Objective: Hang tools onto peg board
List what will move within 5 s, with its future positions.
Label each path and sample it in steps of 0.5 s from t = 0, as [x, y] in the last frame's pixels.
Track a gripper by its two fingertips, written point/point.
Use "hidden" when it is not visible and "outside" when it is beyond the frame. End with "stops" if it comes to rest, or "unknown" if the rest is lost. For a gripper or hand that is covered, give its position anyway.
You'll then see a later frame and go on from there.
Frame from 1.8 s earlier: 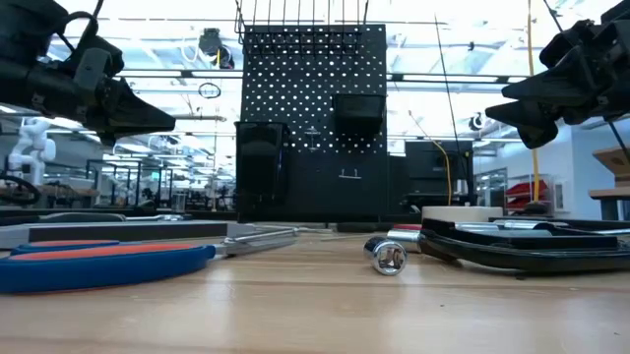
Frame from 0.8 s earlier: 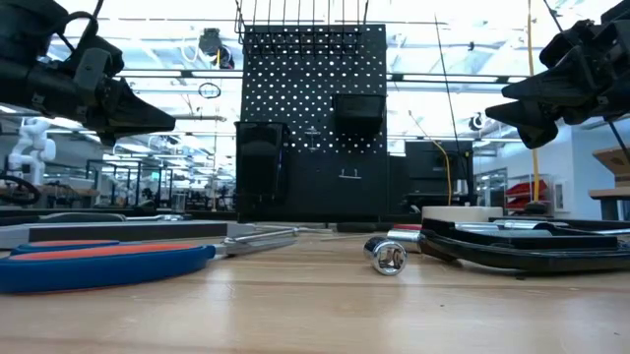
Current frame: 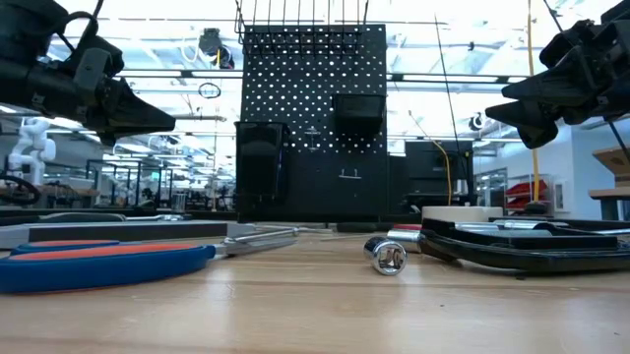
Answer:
robot's left gripper: [175, 130]/[175, 127] [175, 130]/[175, 127] [175, 130]/[175, 127] [175, 130]/[175, 127] [175, 130]/[175, 126] [180, 107]/[180, 101] [184, 56]/[183, 50] [195, 67]/[193, 62] [209, 100]/[208, 97] [218, 80]/[214, 74] [221, 88]/[217, 82]
robot's right gripper: [502, 95]/[487, 113] [502, 96]/[487, 114] [502, 96]/[487, 114] [502, 96]/[487, 113] [502, 95]/[486, 111] [498, 62]/[483, 86] [499, 29]/[484, 56] [481, 18]/[470, 44] [436, 27]/[430, 47] [421, 25]/[411, 51] [381, 31]/[374, 56]

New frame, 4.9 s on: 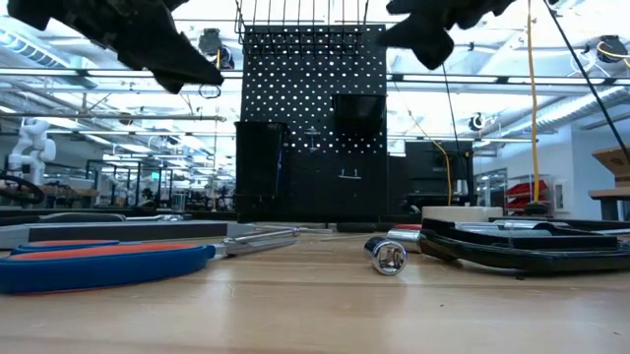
robot's left gripper: [221, 83]/[218, 78] [214, 87]/[210, 77] [210, 56]/[207, 47] [192, 125]/[185, 113] [197, 113]/[191, 96] [201, 172]/[208, 169] [194, 201]/[202, 202] [191, 219]/[199, 222] [190, 232]/[197, 237] [203, 193]/[209, 192] [194, 196]/[201, 197]
robot's right gripper: [385, 21]/[377, 47] [430, 73]/[416, 97] [437, 72]/[422, 94] [430, 76]/[417, 96] stops

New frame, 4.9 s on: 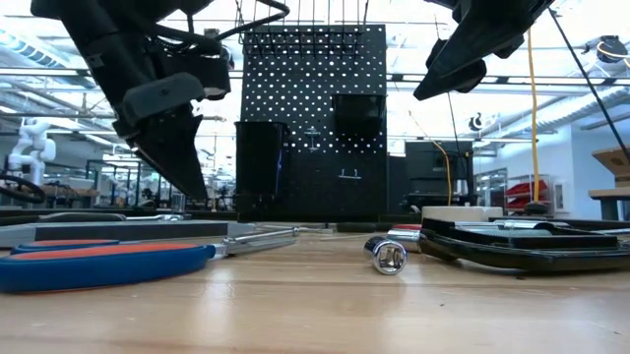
robot's left gripper: [195, 196]/[201, 197] [205, 187]/[212, 191] [202, 189]/[213, 190] [194, 205]/[205, 210] [193, 216]/[203, 222] [247, 144]/[259, 134] [257, 138]/[267, 127] [258, 142]/[281, 121] [251, 149]/[277, 128] [250, 151]/[274, 132] [258, 147]/[281, 130]
robot's right gripper: [431, 77]/[418, 97] [431, 77]/[417, 97] [431, 77]/[417, 97] [431, 77]/[418, 97] [431, 77]/[417, 97] [431, 77]/[417, 97] [431, 77]/[418, 97] [431, 77]/[418, 97] [431, 77]/[417, 97] [431, 77]/[417, 97] [448, 67]/[427, 91]

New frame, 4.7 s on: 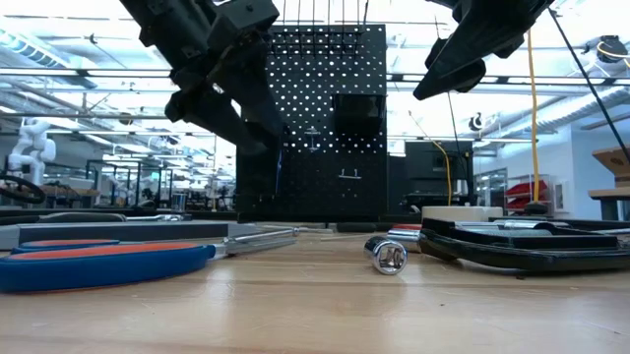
gray spirit level: [124, 234] [124, 234] [124, 234] [124, 234] [124, 233] [154, 173] [181, 101] [176, 75] [171, 48] [178, 42] [198, 56]
robot's left gripper: [255, 146]/[280, 129] [217, 169]/[235, 159] [184, 203]/[201, 201] [176, 231]/[192, 239] [179, 236]/[188, 241] [218, 179]/[226, 180] [220, 26]/[230, 19] outside [183, 21]/[199, 17] [155, 31]/[170, 22] [194, 47]/[207, 38]
robot's right gripper: [431, 77]/[417, 97] [470, 51]/[441, 79] [469, 49]/[440, 77] [469, 49]/[440, 77] [469, 49]/[440, 77] [469, 48]/[440, 77] [474, 55]/[449, 86] [476, 59]/[449, 87] [473, 56]/[444, 83] [470, 51]/[441, 79] [447, 21]/[417, 48]

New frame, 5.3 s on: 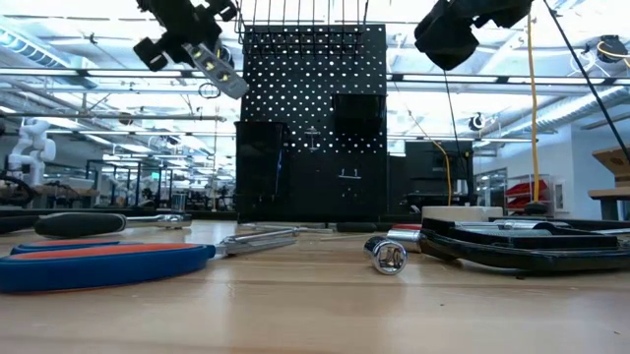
gray spirit level: [215, 69] [227, 80] [233, 91] [228, 89] [227, 91] stops
robot's left gripper: [198, 62]/[211, 53] [205, 70]/[217, 61] [207, 78]/[220, 69] [204, 77]/[220, 68] [203, 77]/[220, 68] [204, 79]/[221, 70] [201, 80]/[218, 72] [199, 79]/[216, 71] stops
robot's right gripper: [452, 16]/[421, 48] [449, 35]/[417, 64] [449, 35]/[417, 64] [447, 31]/[415, 61] [446, 31]/[415, 60] [446, 31]/[415, 60] [440, 20]/[408, 50] [440, 20]/[409, 50] [416, 44]/[409, 57] [423, 50]/[427, 53] [405, 79]/[409, 83]

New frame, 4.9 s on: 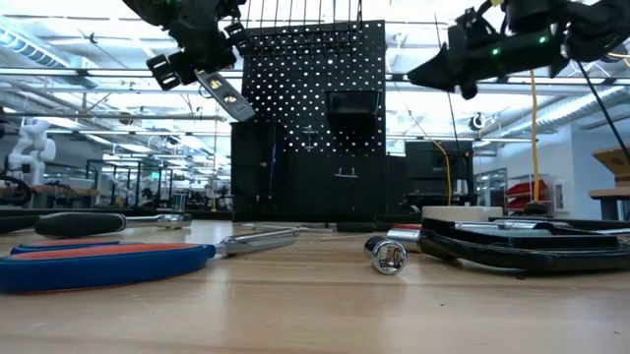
gray spirit level: [223, 92] [222, 92] [222, 94] [222, 98] [222, 100] [217, 100] [220, 110] [222, 123] [224, 136] [225, 144] [224, 144]
black pegboard with bins: [311, 122] [310, 122] [310, 122] [309, 121] [309, 121] [300, 119] stops
robot's left gripper: [196, 79]/[214, 72] [192, 77]/[209, 69] [192, 77]/[209, 69] [198, 85]/[216, 78] [199, 85]/[217, 79] [200, 81]/[219, 79] [210, 89]/[230, 88] [213, 92]/[232, 91] [211, 91]/[235, 92] [216, 86]/[242, 90] [215, 57]/[241, 68]
robot's right gripper: [407, 77]/[410, 81] [398, 79]/[400, 82] [394, 82]/[397, 85] [394, 82]/[397, 85] [394, 85]/[396, 88] [394, 84]/[396, 87] [394, 84]/[396, 87] [394, 87]/[396, 90] [394, 87]/[396, 90] [394, 93]/[396, 96] [393, 104]/[394, 109]

